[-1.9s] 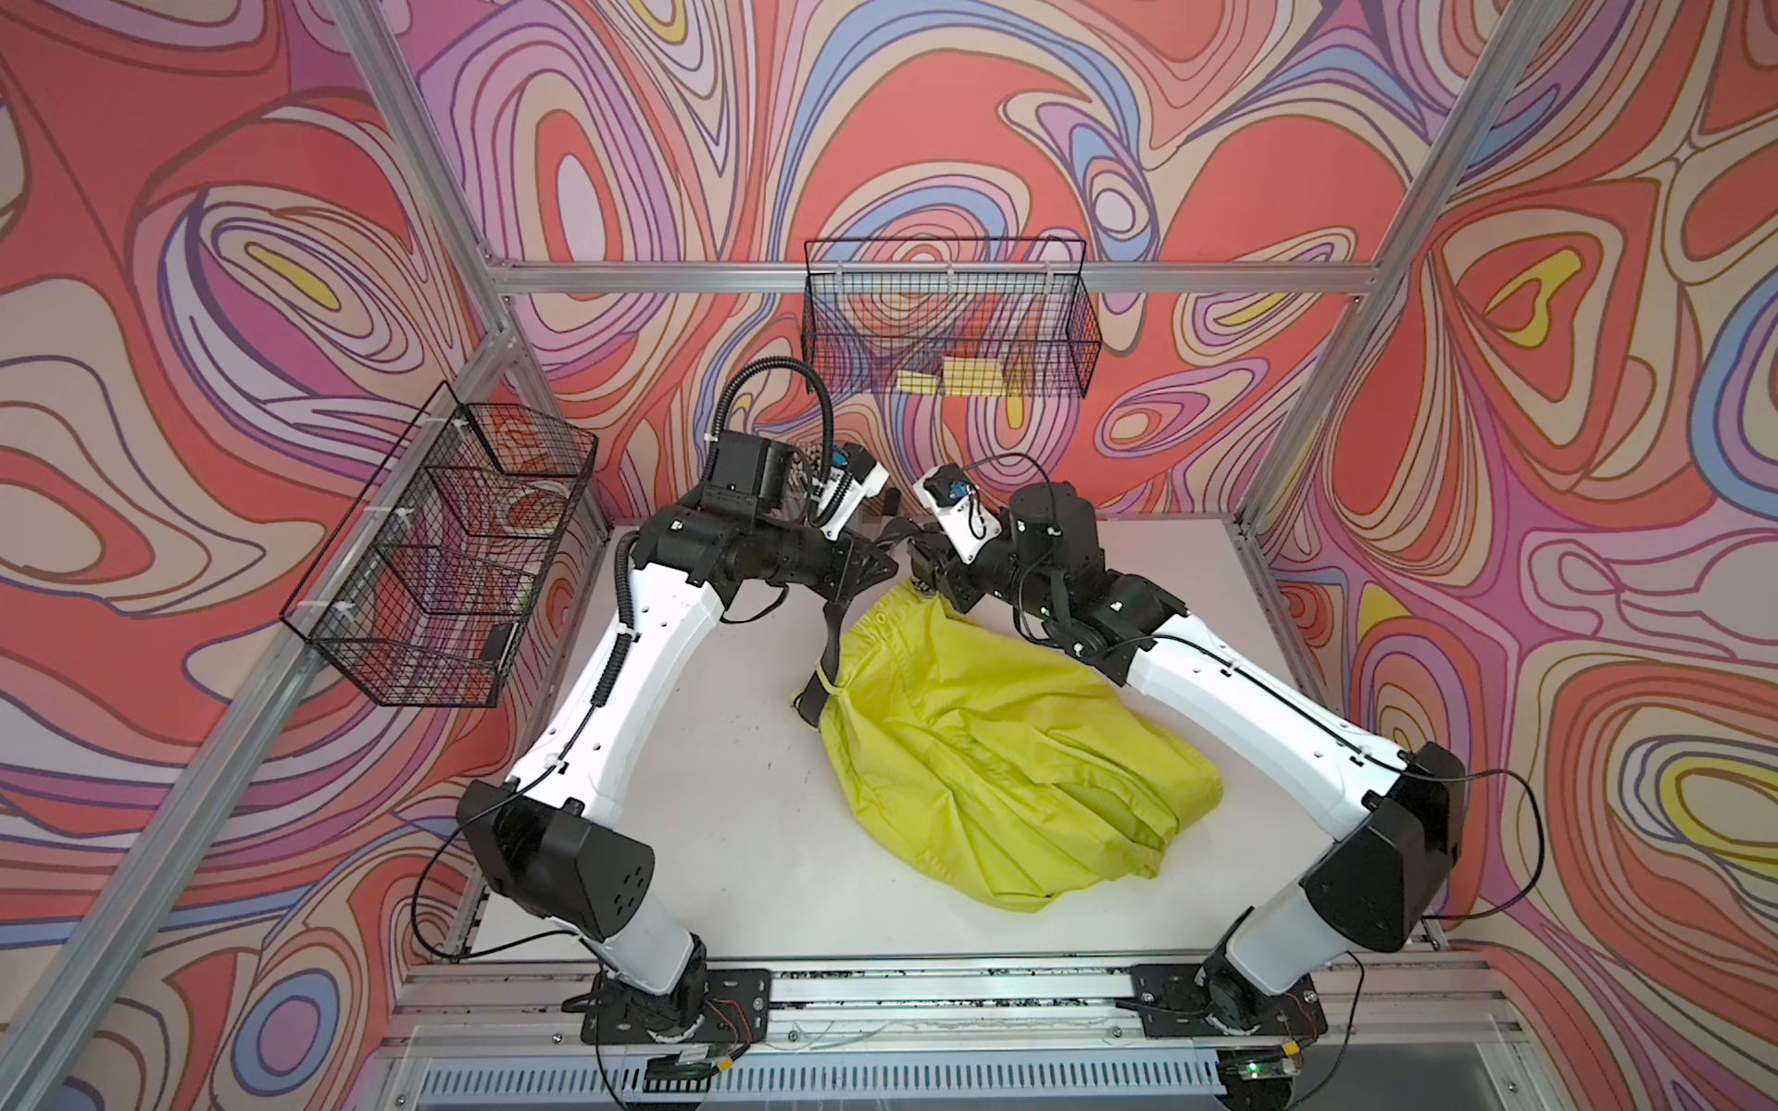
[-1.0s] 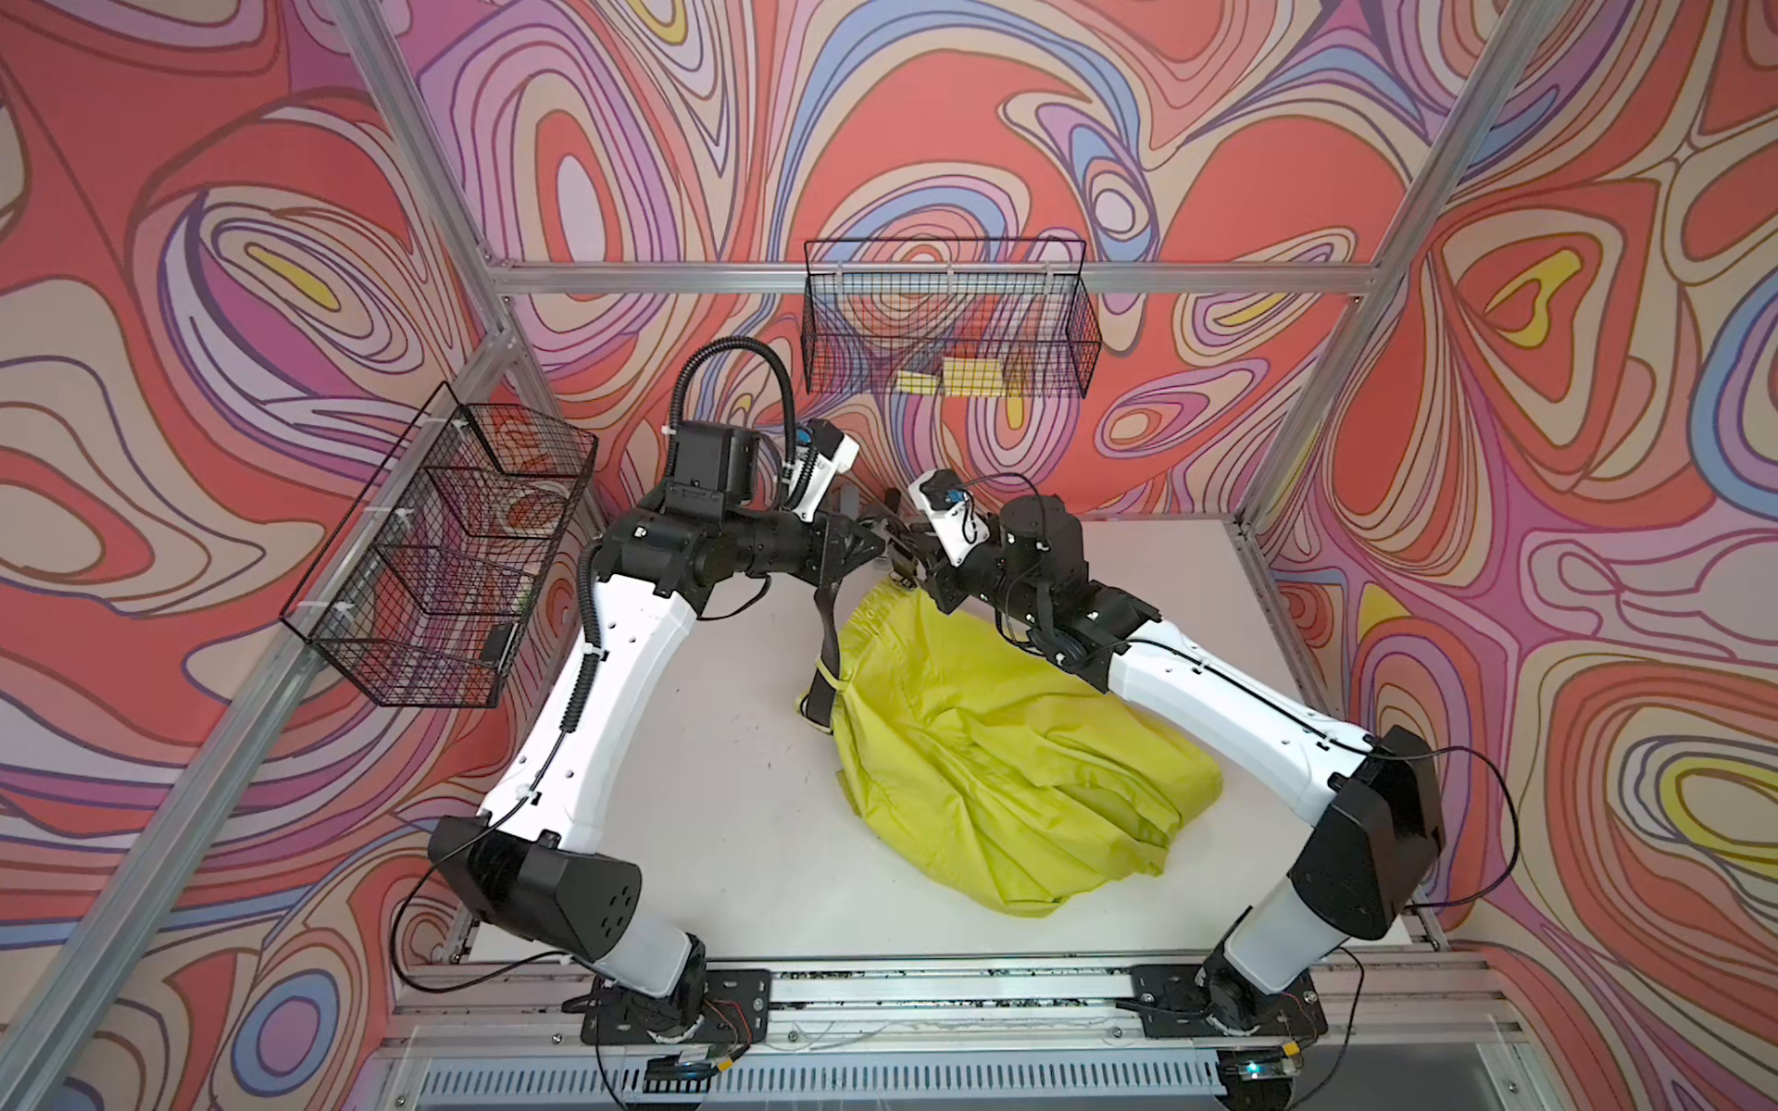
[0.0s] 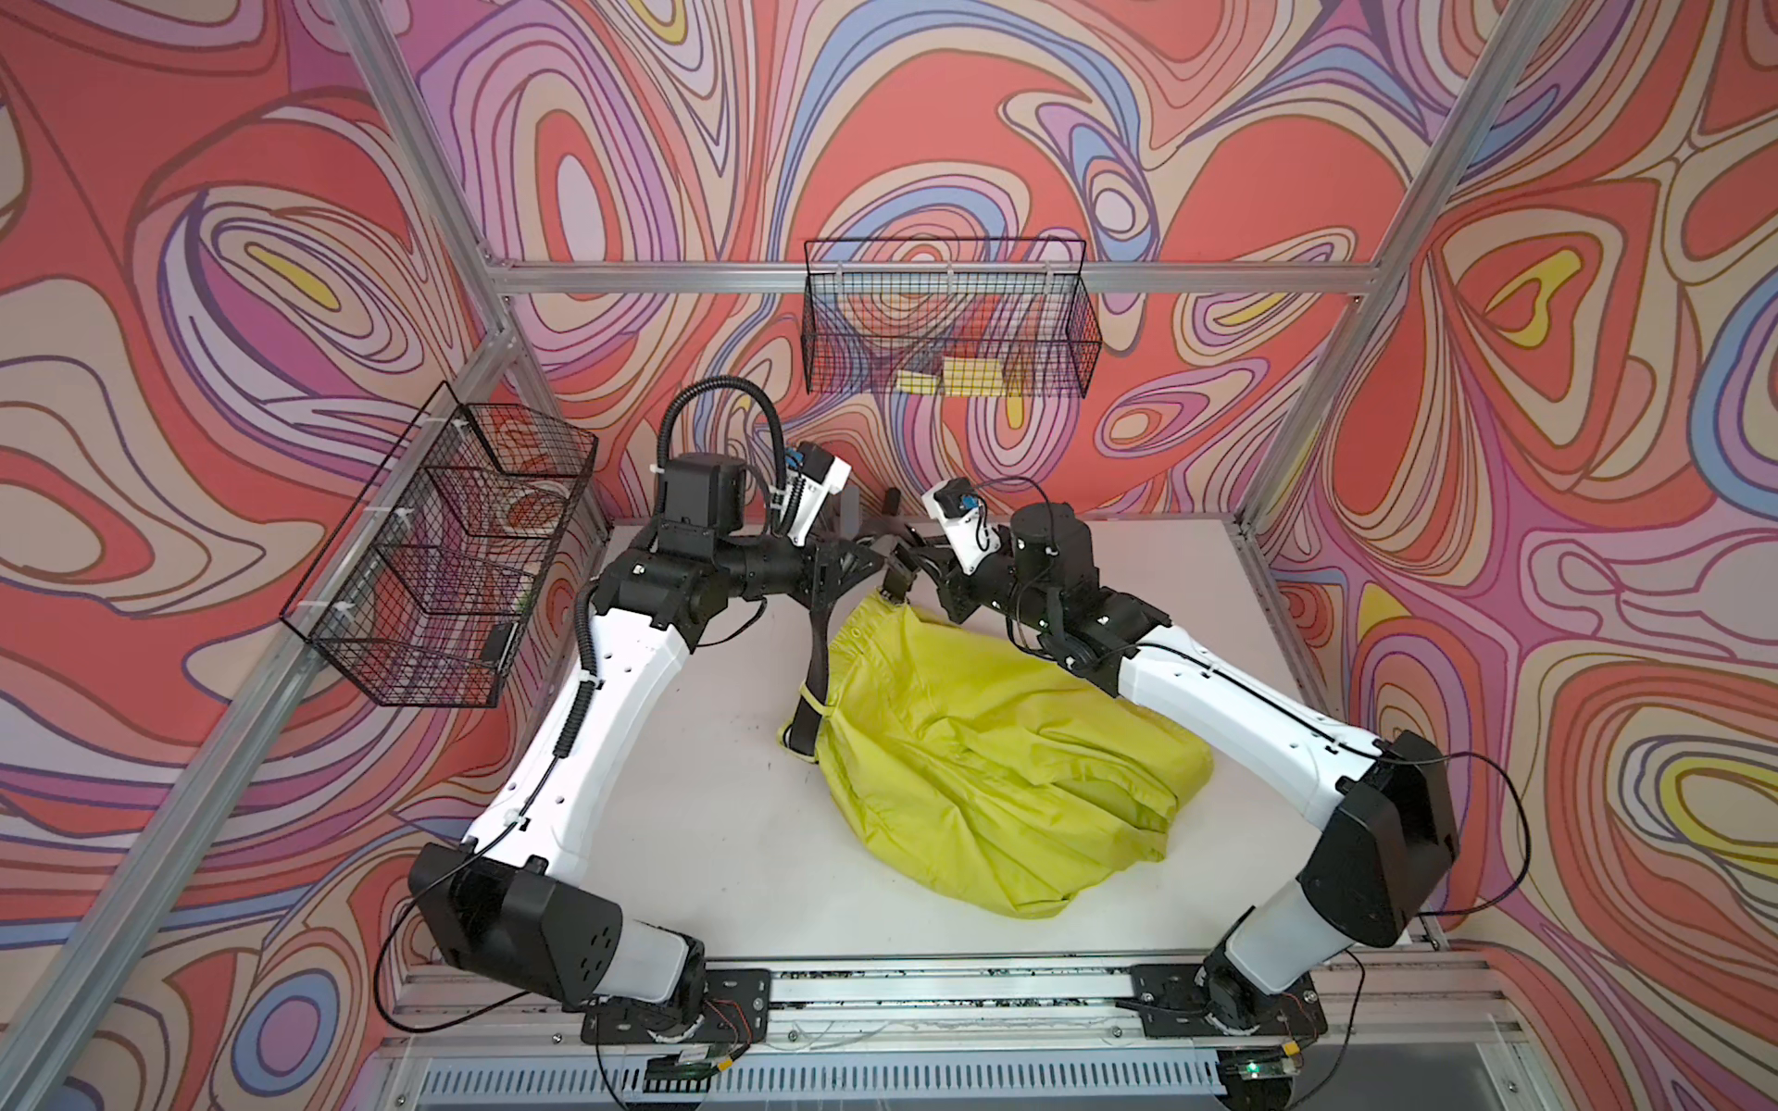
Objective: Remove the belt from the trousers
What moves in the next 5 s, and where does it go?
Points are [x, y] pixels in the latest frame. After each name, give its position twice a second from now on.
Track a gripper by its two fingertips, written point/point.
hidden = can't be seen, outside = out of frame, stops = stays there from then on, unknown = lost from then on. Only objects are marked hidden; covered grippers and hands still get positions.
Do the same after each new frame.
robot's left gripper: [872, 556]/[881, 560] [871, 533]/[906, 570] [900, 543]/[931, 574] [916, 554]/[922, 558] [913, 545]/[918, 548] [912, 543]/[918, 546] [915, 545]/[920, 547] [915, 545]/[921, 547] [913, 544]/[918, 546] stops
robot's right gripper: [916, 552]/[924, 545] [949, 560]/[958, 554] [947, 568]/[956, 562] [955, 578]/[982, 562] [963, 535]/[988, 517] [935, 542]/[950, 527] [929, 533]/[940, 522] [928, 526]/[940, 514] [928, 526]/[931, 523] stops

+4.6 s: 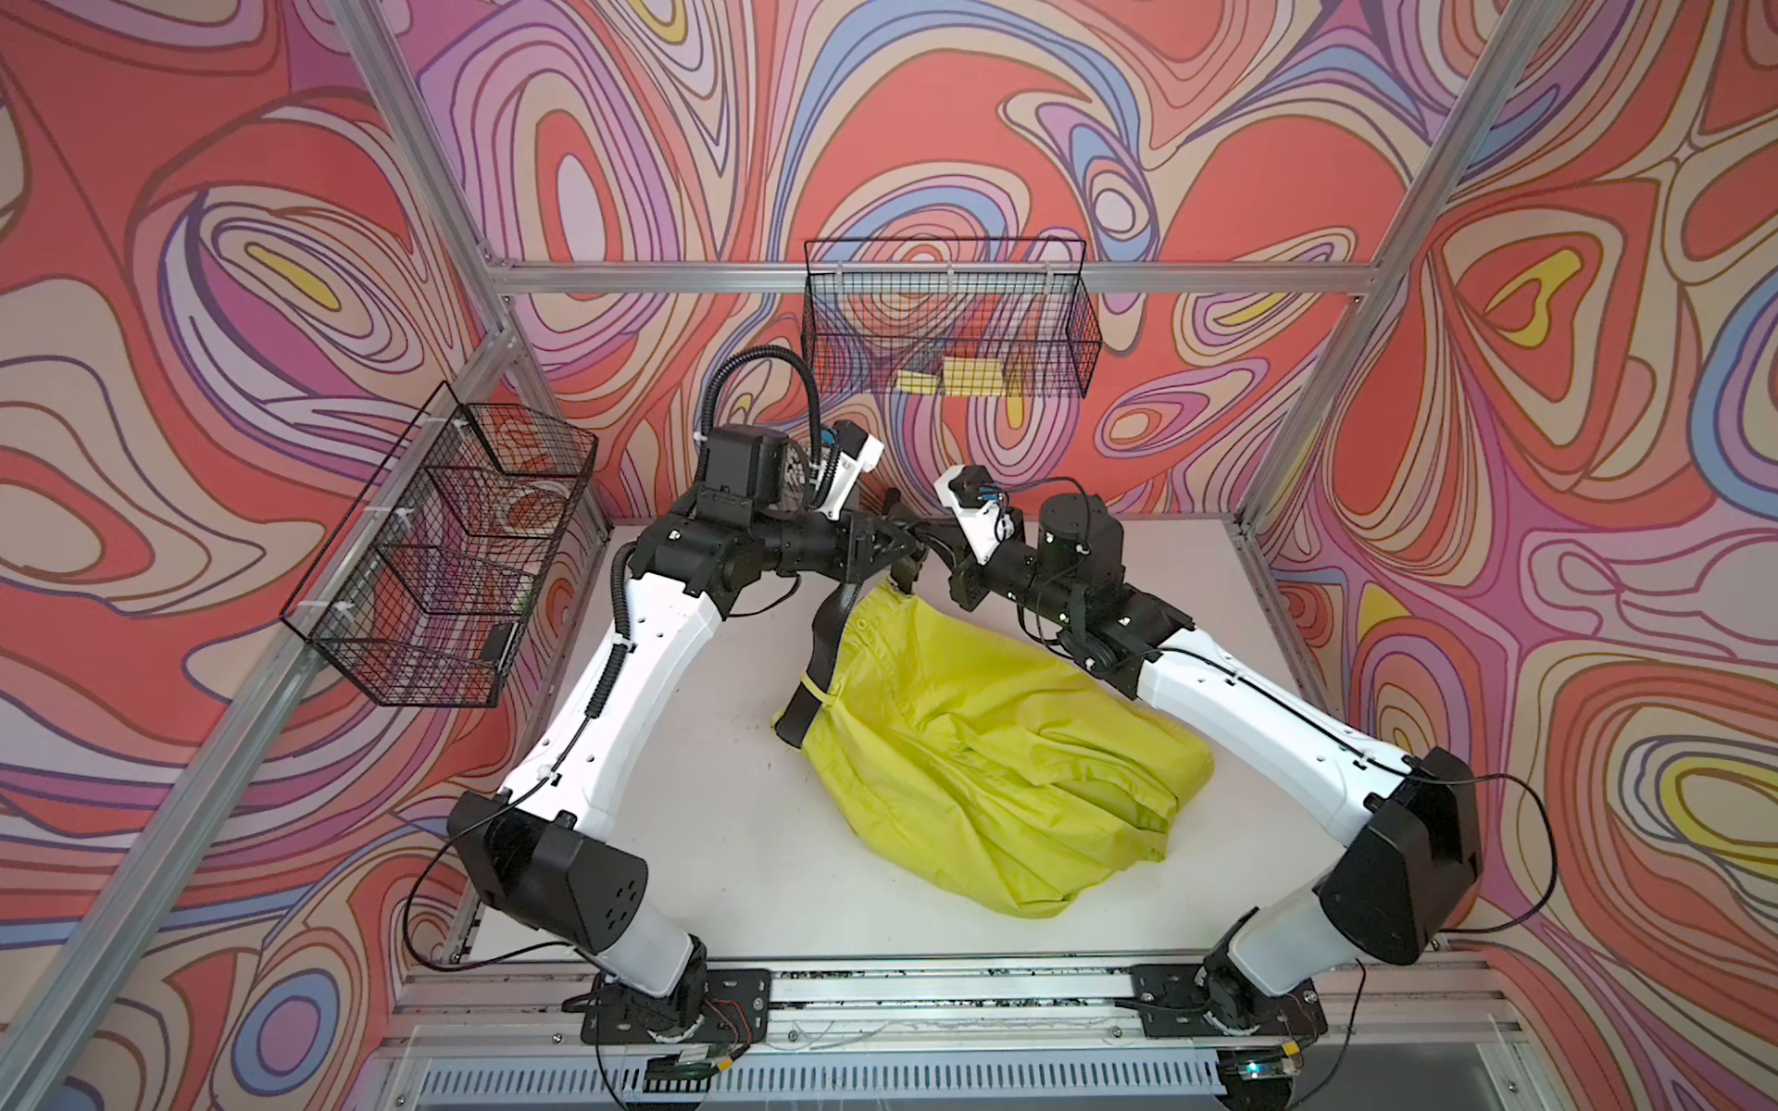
dark leather belt: [845, 617] [845, 603] [842, 581] [842, 594] [842, 594] [842, 594] [841, 598] [840, 600] [844, 565] [838, 582] [831, 658]
robot's left gripper: [907, 542]/[912, 544] [900, 530]/[905, 530] [885, 488]/[889, 491] [888, 508]/[892, 509] [888, 505]/[892, 506] [889, 504]/[893, 505] [888, 504]/[892, 504] [884, 507]/[888, 507] [884, 468]/[887, 470] [866, 504]/[871, 506] [823, 583]/[873, 606]
robot's right gripper: [922, 528]/[924, 526] [922, 535]/[929, 529] [953, 610]/[959, 605] [937, 545]/[956, 529] [911, 530]/[924, 518] [911, 521]/[919, 514] [907, 526]/[909, 524] [898, 531]/[900, 529] [903, 593]/[904, 593] [916, 592]/[916, 591] [934, 580]/[935, 580]

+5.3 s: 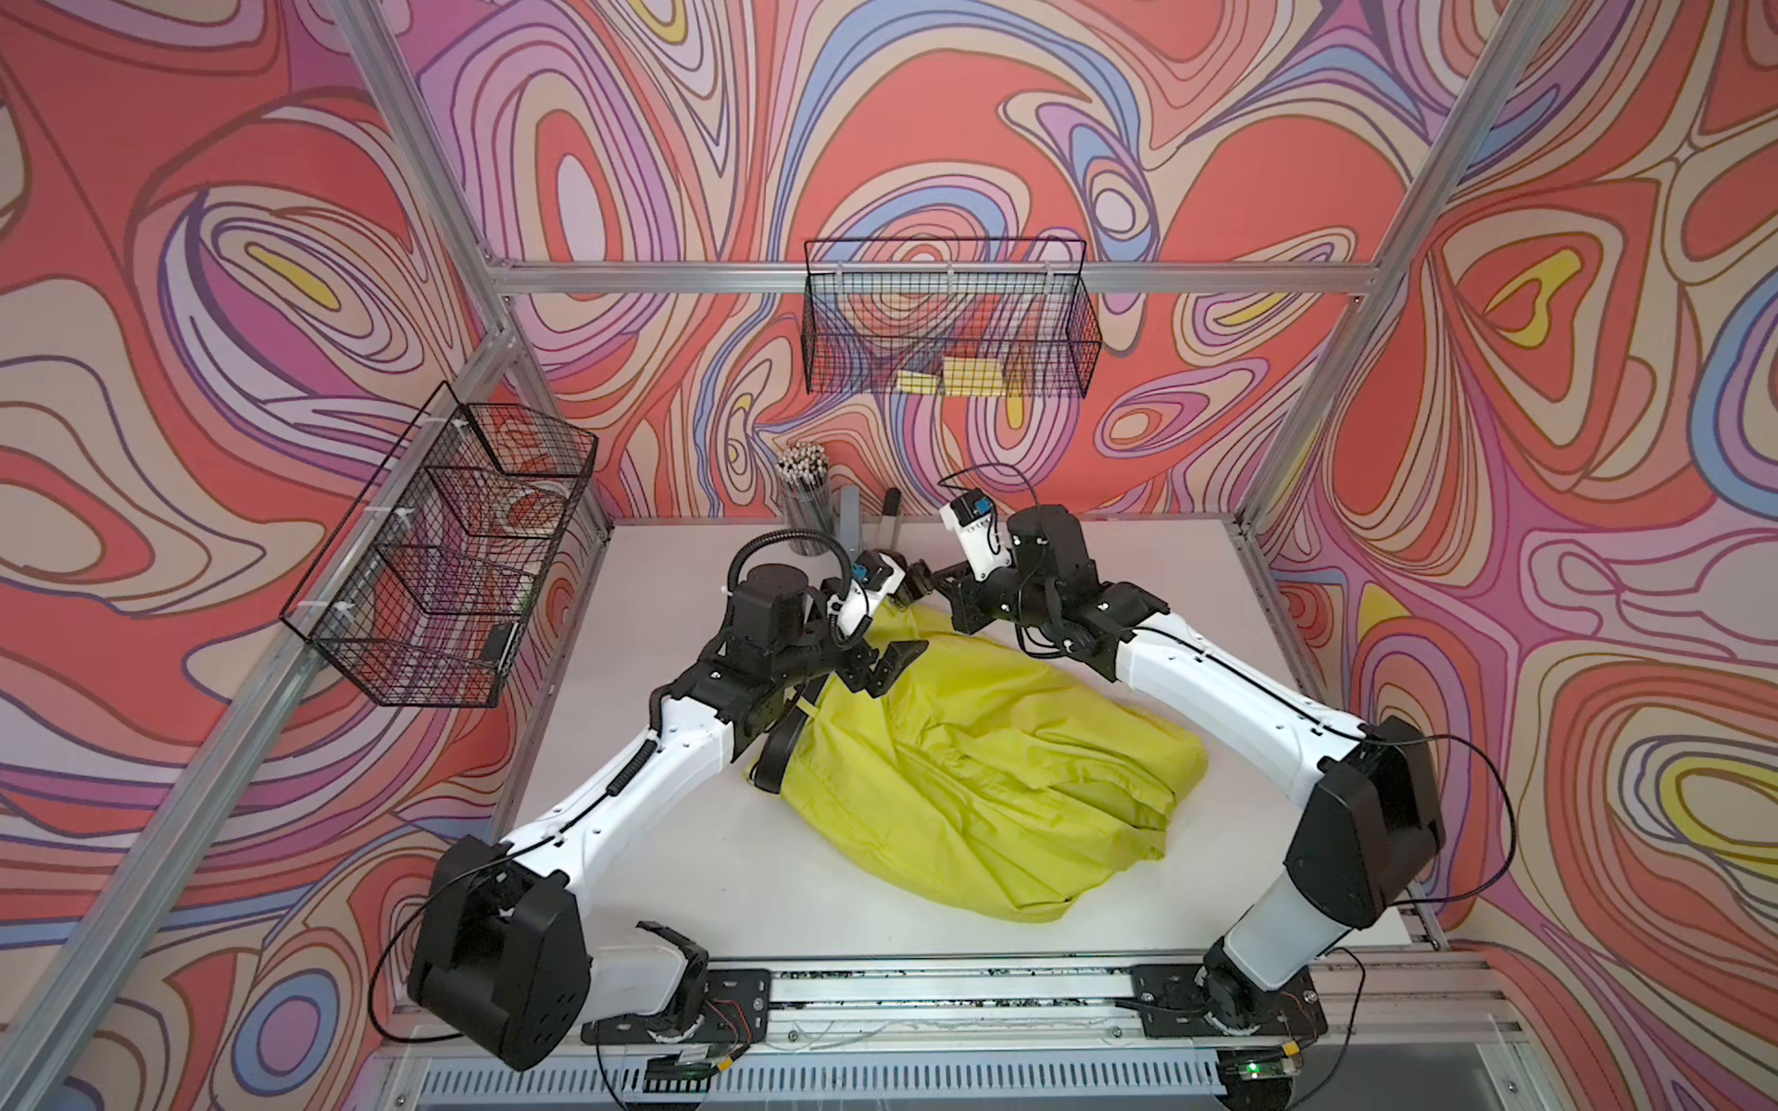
yellow-green trousers: [986, 767] [984, 769] [983, 767] [983, 767] [990, 760] [1005, 755] [1009, 753] [1003, 753] [1029, 742] [1058, 731] [1061, 730]
dark leather belt: [828, 667] [828, 671] [834, 657] [843, 637] [842, 593] [844, 574] [845, 569] [837, 575] [870, 578] [918, 601] [898, 619]
robot's left gripper: [880, 596]/[923, 644] [910, 572]/[939, 604] [921, 551]/[941, 570] [922, 511]/[942, 528] [831, 421]/[857, 437] [777, 421]/[809, 437] [778, 430]/[809, 442] [754, 444]/[788, 453] [713, 472]/[751, 482] [823, 663]/[847, 664] [801, 646]/[857, 669]
robot's right gripper: [933, 578]/[934, 578] [935, 581]/[935, 580] [956, 592]/[991, 578] [915, 606]/[950, 587] [919, 622]/[930, 618] [942, 614]/[943, 613] [926, 622]/[964, 598] [920, 641]/[933, 632] [994, 591]/[997, 590] [1030, 580]/[1033, 579] [1031, 568]/[1034, 567]

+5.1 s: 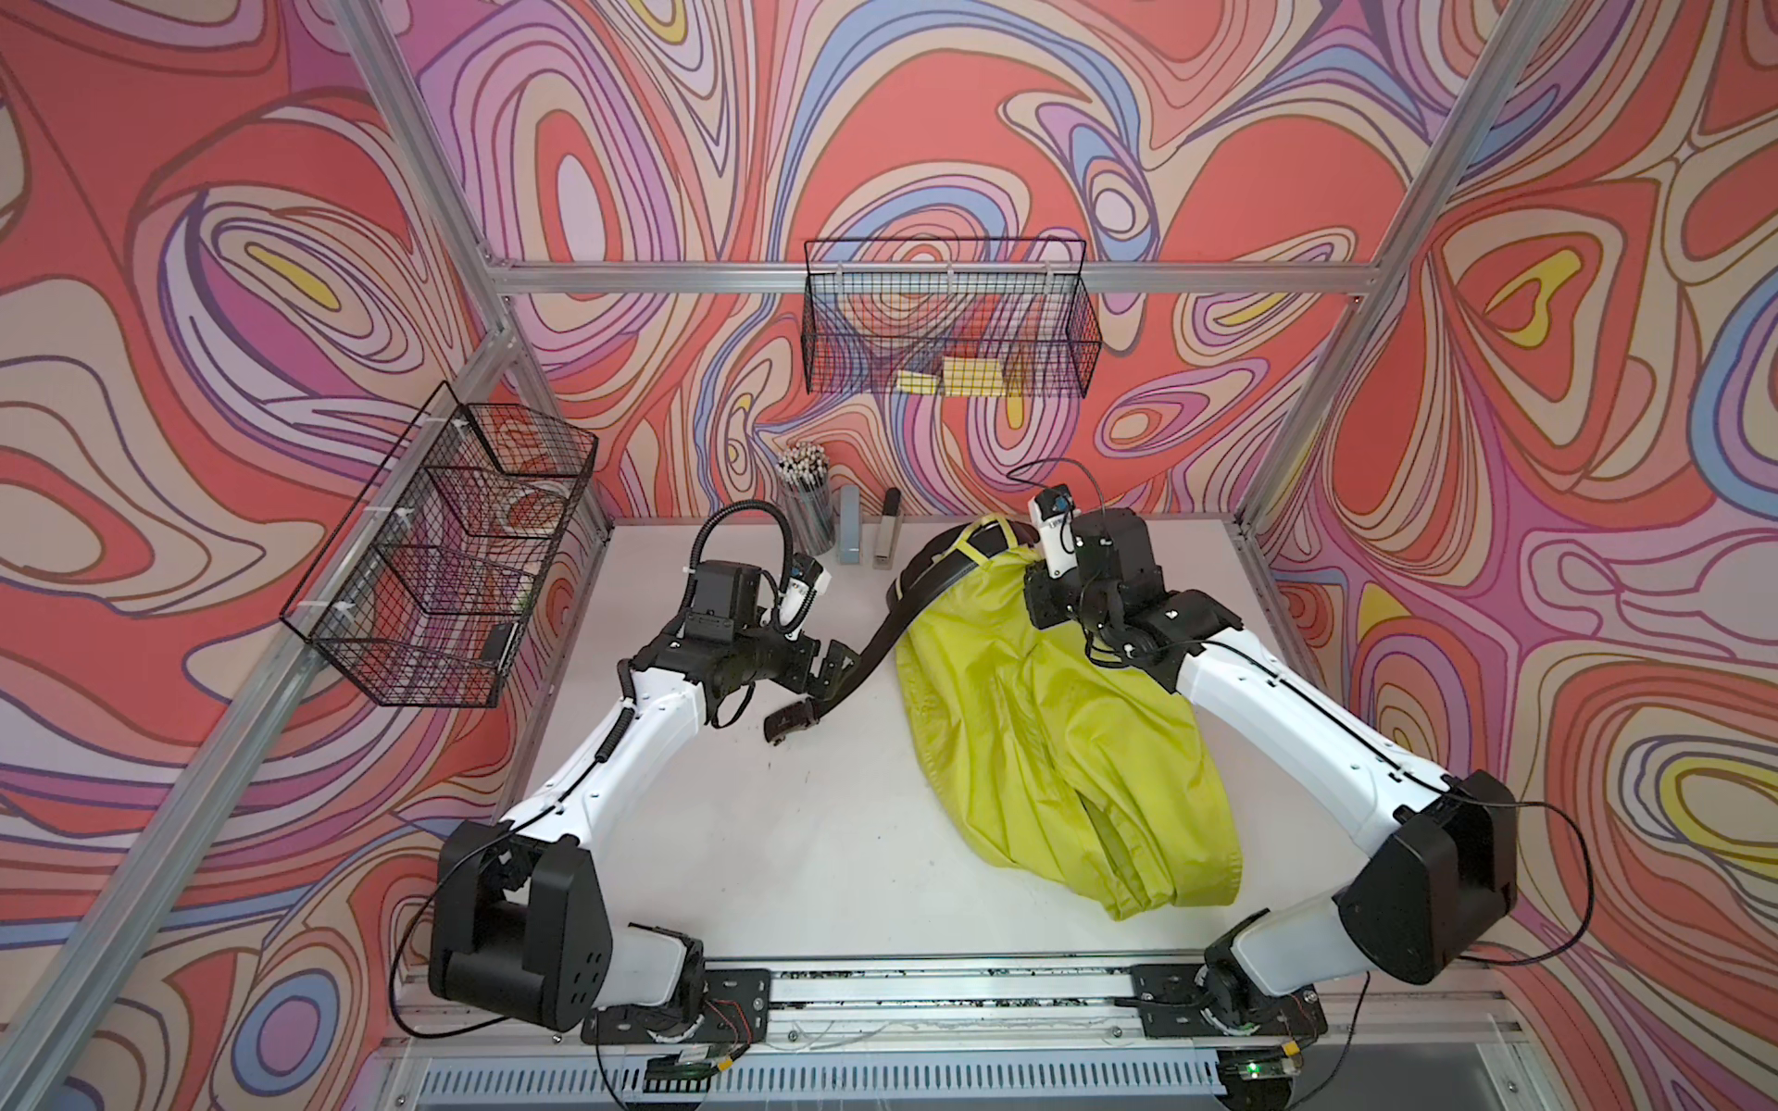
dark leather belt: [892, 622] [883, 630] [873, 631] [850, 625] [863, 573] [869, 541] [827, 641] [797, 693] [798, 678] [838, 608] [857, 558]
robot's left gripper: [802, 635]/[858, 662] [921, 567]/[958, 612] [936, 585]/[942, 593] [919, 581]/[925, 589] [888, 570]/[894, 579] [825, 545]/[834, 552] [817, 572]/[860, 609] [914, 554]/[944, 604] [959, 593]/[964, 601] [1003, 504]/[1009, 515] [969, 487]/[977, 497]
robot's right gripper: [1030, 569]/[1033, 568] [1019, 574]/[1022, 573] [976, 579]/[1020, 561] [974, 577]/[976, 576] [1032, 570]/[1036, 569] [1062, 575]/[1066, 575] [1068, 562]/[1071, 561] [1059, 567]/[1063, 566] [1075, 560]/[1079, 559] [1101, 564]/[1105, 564] [1107, 592]/[1110, 592]

